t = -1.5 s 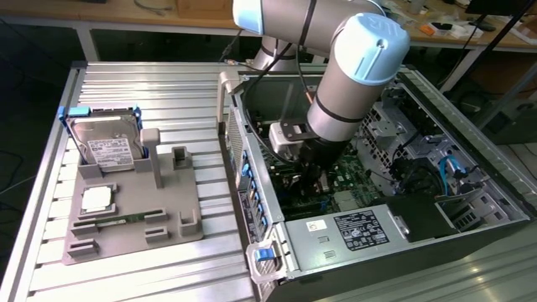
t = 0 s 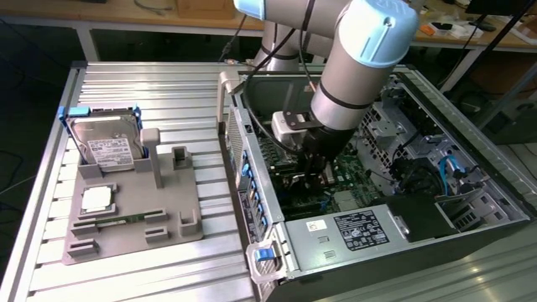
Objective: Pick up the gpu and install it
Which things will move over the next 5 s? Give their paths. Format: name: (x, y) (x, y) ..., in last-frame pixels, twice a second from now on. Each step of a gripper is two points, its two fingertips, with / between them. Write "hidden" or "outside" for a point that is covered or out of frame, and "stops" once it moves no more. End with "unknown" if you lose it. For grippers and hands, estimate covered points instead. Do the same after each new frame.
gripper: (300, 173)/(306, 187) (302, 170)/(307, 184) (303, 167)/(309, 182) (304, 165)/(310, 179) (307, 166)/(311, 174) (310, 169)/(310, 169) (310, 169)/(310, 169) (310, 169)/(310, 169) (306, 169)/(306, 170) (296, 171)/(296, 171) (288, 172)/(288, 172)

